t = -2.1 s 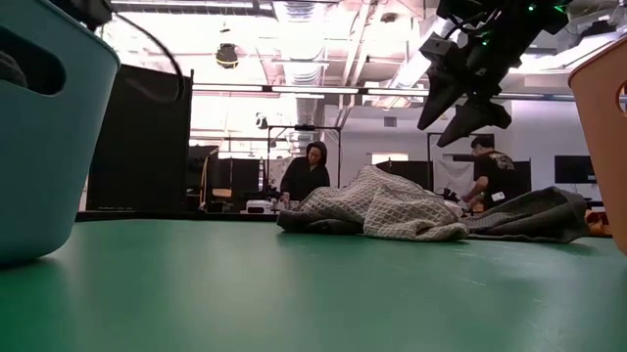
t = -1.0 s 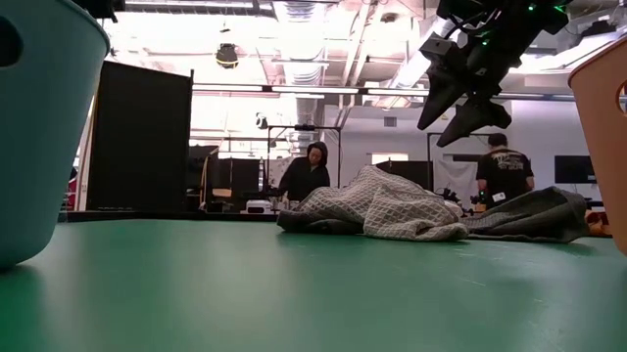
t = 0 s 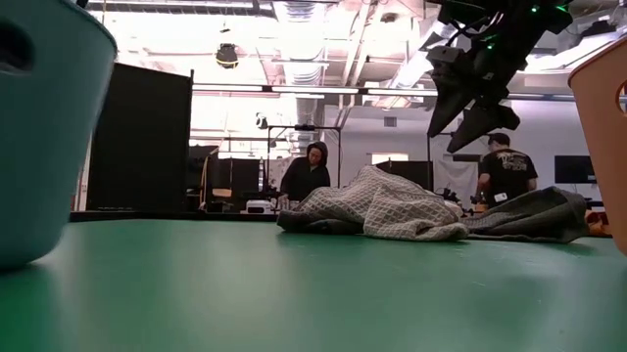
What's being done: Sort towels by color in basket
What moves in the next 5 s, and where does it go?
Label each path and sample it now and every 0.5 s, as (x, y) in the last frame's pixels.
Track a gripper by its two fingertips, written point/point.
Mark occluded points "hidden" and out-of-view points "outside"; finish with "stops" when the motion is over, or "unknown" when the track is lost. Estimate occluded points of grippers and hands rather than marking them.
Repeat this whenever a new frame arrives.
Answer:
teal basket: (43, 129) (49, 131) (49, 131) (49, 131) (49, 131) (49, 131) (49, 131) (53, 131) (58, 132) stops
robot's left gripper: outside outside outside outside outside outside outside outside outside (45, 25)/outside (57, 82)/(25, 51)

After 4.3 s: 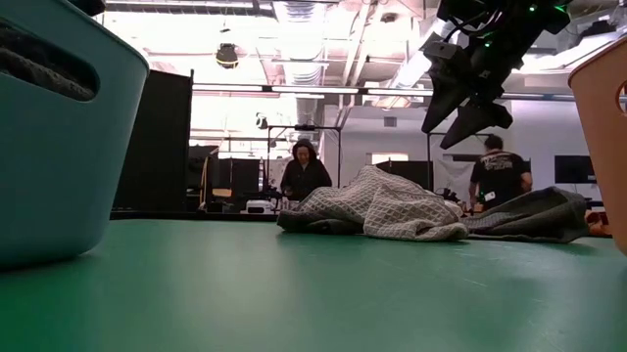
robot's left gripper: outside (72, 58)/(43, 27) (51, 84)/(32, 64) outside outside outside outside outside outside outside (140, 28)/outside

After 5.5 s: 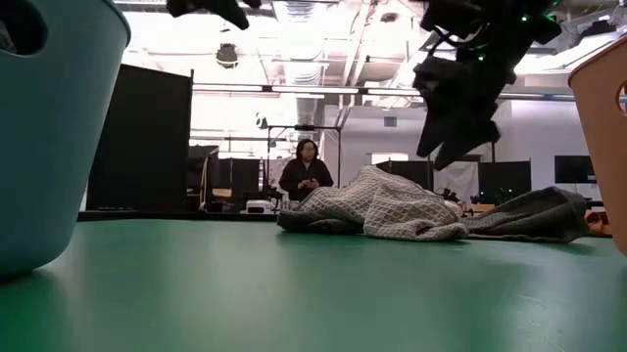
diamond-patterned light towel: (382, 206) (354, 168) (326, 130) (304, 100) hidden hidden hidden hidden hidden hidden hidden
robot's left gripper: (248, 12)/outside outside outside outside outside outside outside outside stops
robot's right gripper: (419, 158)/(434, 171) (404, 213)/(412, 216) (375, 179)/(376, 180) outside outside outside outside outside outside outside outside

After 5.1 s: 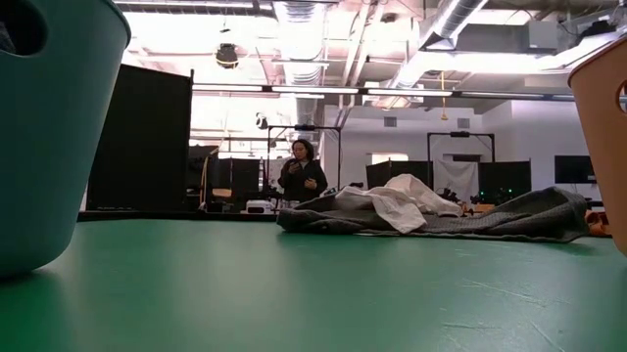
robot's right gripper: outside outside outside outside outside outside outside outside outside (624, 100)/outside outside

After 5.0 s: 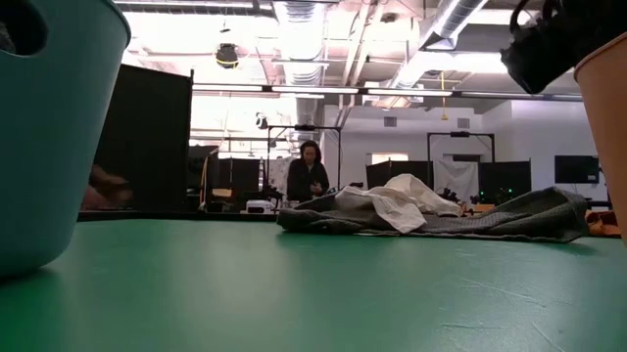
white towel: (402, 202) (402, 202) (402, 202) (402, 202) (402, 202) (402, 202) (402, 202) (402, 207) (389, 133) (380, 76) hidden
robot's left gripper: outside outside outside outside outside (187, 4)/outside (198, 17)/(205, 13) (227, 26)/(236, 22) (198, 18)/(202, 12) (194, 4)/outside (191, 6)/(190, 1)
robot's right gripper: outside outside outside outside (495, 83)/(515, 106) (424, 100)/(446, 119) (415, 159)/(430, 164) (403, 210)/(413, 213) (394, 155)/(395, 155) outside outside

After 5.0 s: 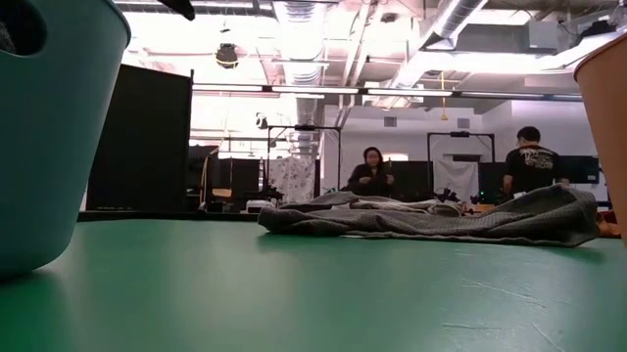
orange basket: (609, 127) (609, 127) (609, 127) (607, 130) (605, 133) (602, 136) (602, 136) (602, 136) (600, 137) (597, 138) (594, 139)
robot's left gripper: (191, 6)/(190, 1) (192, 6)/(190, 1) (191, 6)/(190, 1) (186, 1)/outside outside outside outside (179, 4)/outside (178, 4)/outside (178, 4)/outside (180, 1)/outside
robot's right gripper: outside outside outside outside outside outside outside outside outside outside (592, 105)/outside

